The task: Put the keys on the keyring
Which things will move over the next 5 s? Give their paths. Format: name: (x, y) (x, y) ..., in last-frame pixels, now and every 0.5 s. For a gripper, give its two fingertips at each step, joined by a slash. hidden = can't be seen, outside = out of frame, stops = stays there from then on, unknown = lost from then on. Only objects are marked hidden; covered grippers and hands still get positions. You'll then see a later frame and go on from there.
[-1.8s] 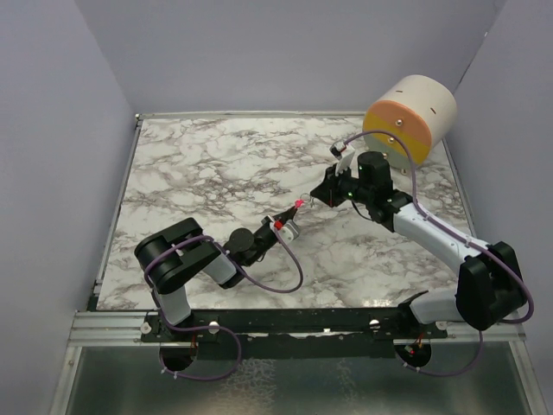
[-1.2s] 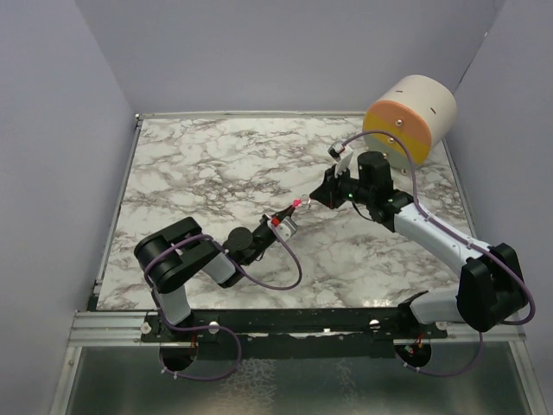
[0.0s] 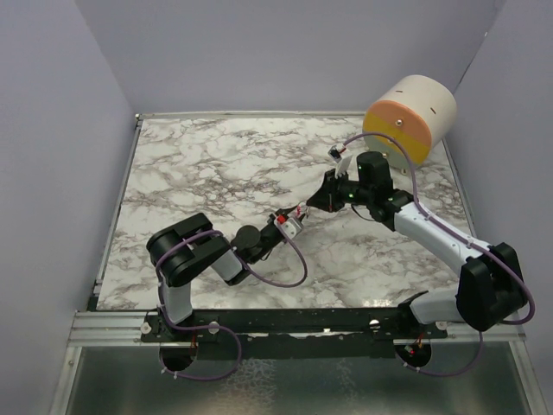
small black-headed key: (307, 213) (310, 212) (309, 214) (310, 214) (310, 214) (312, 213) (310, 213) (305, 211) (302, 208) (300, 204) (299, 200)
robot's left gripper: (300, 206)/(305, 213) (303, 209)/(309, 217) (296, 202)/(308, 216) (297, 204)/(306, 215) (302, 205)/(310, 215) (306, 206)/(309, 210) (308, 209)/(308, 209) (303, 210)/(303, 211) (300, 206)/(301, 206) (297, 201)/(297, 201) (295, 194)/(295, 194)
robot's right gripper: (308, 202)/(308, 202) (307, 201)/(308, 201) (308, 203)/(309, 202) (308, 203)/(309, 203) (308, 203)/(308, 203) (308, 203)/(308, 203) (307, 203)/(308, 202) (305, 202)/(306, 201) (303, 195)/(303, 195) (300, 192)/(301, 191) (297, 188)/(298, 187)

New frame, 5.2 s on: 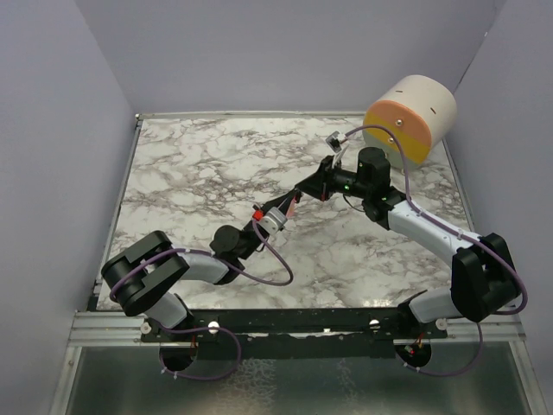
keyring with pink strap: (292, 206) (290, 199) (280, 197) (281, 200) (286, 203) (291, 202) (292, 202) (292, 203) (294, 202) (302, 198) (310, 191)
small black-headed key: (298, 198) (297, 193) hidden hidden hidden hidden hidden hidden hidden (309, 195) (316, 189)
robot's left gripper: (297, 189)/(297, 189) (299, 181)/(299, 181) (287, 175)/(287, 175) (283, 183)/(283, 183) (289, 185)/(289, 185) (294, 185)/(294, 185) (296, 186)/(296, 186) (296, 186)/(296, 186) (291, 181)/(300, 190) (273, 167)/(289, 182) (288, 180)/(300, 196)
robot's right gripper: (297, 185)/(297, 185) (294, 182)/(295, 181) (302, 172)/(308, 168) (308, 190)/(313, 183) (302, 193)/(306, 185) (298, 192)/(301, 186) (296, 191)/(298, 186) (296, 188)/(296, 187) (298, 186)/(298, 185) (306, 185)/(307, 184) (311, 178)/(312, 177)

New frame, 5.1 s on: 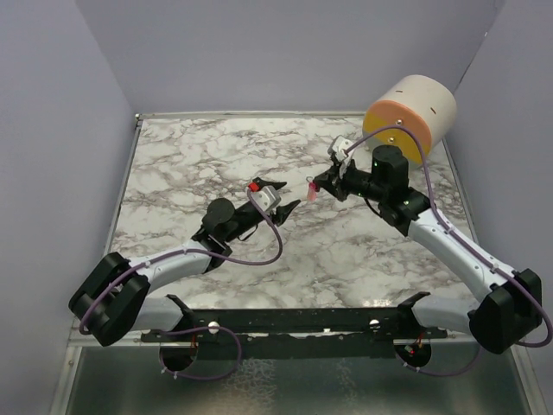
keyring with pink strap: (311, 189) (316, 205) (316, 213) (316, 217) (315, 217) (311, 211) (307, 203) (308, 203) (308, 202) (307, 203) (301, 197)
small black-headed key: (317, 188) (321, 203) (321, 210) (321, 213) (321, 212) (318, 205) (314, 196) stops
robot's left gripper: (289, 184)/(300, 200) (301, 195)/(306, 208) (311, 199)/(313, 208) (314, 204)/(315, 209) (315, 207)/(315, 207) (314, 205)/(314, 206) (307, 191)/(307, 191) (309, 191)/(309, 191) (311, 190)/(311, 190) (312, 183)/(312, 184) (302, 179)/(302, 179)
robot's right gripper: (313, 181)/(314, 179) (317, 195)/(317, 194) (316, 205)/(316, 204) (316, 207)/(316, 206) (314, 209)/(316, 203) (317, 193)/(325, 181) (323, 191)/(334, 178) (316, 194)/(324, 180) (313, 191)/(314, 190) (310, 190)/(311, 189) (316, 193)/(321, 185)

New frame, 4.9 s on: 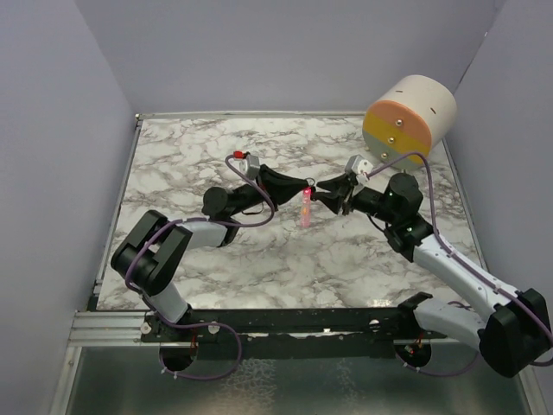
keyring with pink strap: (306, 204) (295, 189) (301, 197) (302, 200) (302, 203) (302, 203) (303, 205) (307, 195) (309, 196) (310, 202) (310, 205)
small black-headed key: (313, 193) (308, 193) (308, 196) (308, 199) (308, 200) (308, 200) (310, 203) (314, 193) (315, 195) (316, 201) (316, 204)
robot's left gripper: (307, 180)/(307, 181) (301, 182)/(301, 182) (303, 189)/(303, 190) (303, 192)/(303, 193) (304, 192)/(304, 192) (304, 191)/(304, 191) (293, 178)/(296, 188) (280, 182)/(293, 204) (290, 189)/(313, 211) (302, 190)/(325, 212) (306, 190)/(322, 205)
robot's right gripper: (312, 193)/(316, 185) (316, 194)/(320, 186) (308, 194)/(312, 186) (305, 191)/(307, 187) (305, 190)/(306, 188) (305, 189)/(306, 188) (306, 192)/(307, 191) (311, 175)/(311, 174) (311, 182)/(312, 181) (312, 188)/(312, 188) (313, 192)/(313, 192)

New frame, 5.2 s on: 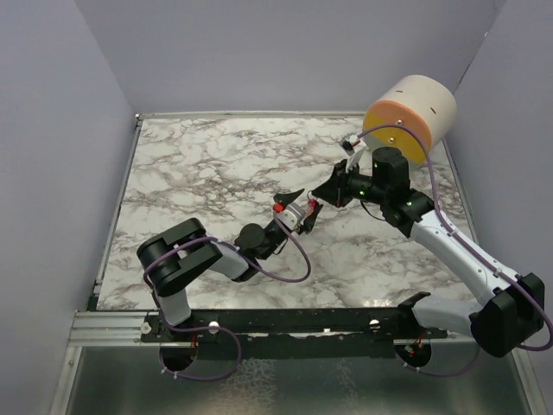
keyring with pink strap: (310, 207) (305, 204) (305, 204) (307, 203) (309, 203) (314, 200) (321, 197) (324, 203) (326, 210) (327, 215) (324, 214)
robot's left gripper: (306, 189)/(322, 204) (311, 193)/(318, 200) (308, 192)/(315, 199) (310, 194)/(316, 201) (312, 195)/(318, 202) (312, 196)/(318, 203) (311, 192)/(317, 200) (309, 191)/(315, 198) (300, 197)/(309, 207) (303, 206)/(314, 220) (311, 204)/(321, 221)
robot's right gripper: (313, 192)/(314, 191) (314, 193)/(315, 193) (315, 194)/(316, 193) (318, 197)/(319, 196) (319, 195)/(320, 195) (322, 202)/(323, 201) (322, 209)/(323, 208) (323, 212)/(324, 211) (326, 214)/(326, 213) (319, 209)/(320, 208) (316, 207)/(317, 207)

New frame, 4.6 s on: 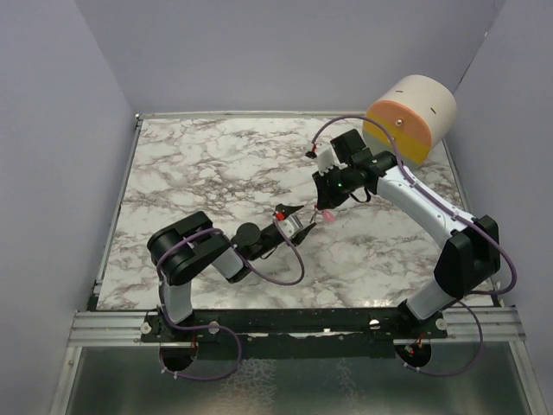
keyring with pink strap: (326, 214) (323, 214) (323, 213) (323, 213) (324, 215) (322, 213) (320, 212) (318, 208) (313, 207) (311, 205) (308, 204)
small black-headed key: (314, 216) (312, 214) (311, 213) (310, 213) (309, 212) (308, 211) (307, 210) (305, 209) (304, 209) stops
robot's left gripper: (305, 206)/(316, 222) (311, 203)/(321, 219) (311, 204)/(318, 215) (316, 209)/(316, 210) (314, 207)/(315, 208) (311, 206)/(312, 207) (310, 207)/(310, 207) (309, 207)/(309, 207) (308, 207)/(309, 207) (307, 209)/(307, 209) (303, 207)/(304, 208)
robot's right gripper: (318, 208)/(319, 207) (316, 207)/(317, 207) (316, 206)/(317, 206) (316, 206)/(317, 206) (317, 210)/(318, 209) (316, 209)/(317, 208) (313, 205)/(314, 205) (313, 202)/(314, 202) (309, 198)/(310, 197) stops

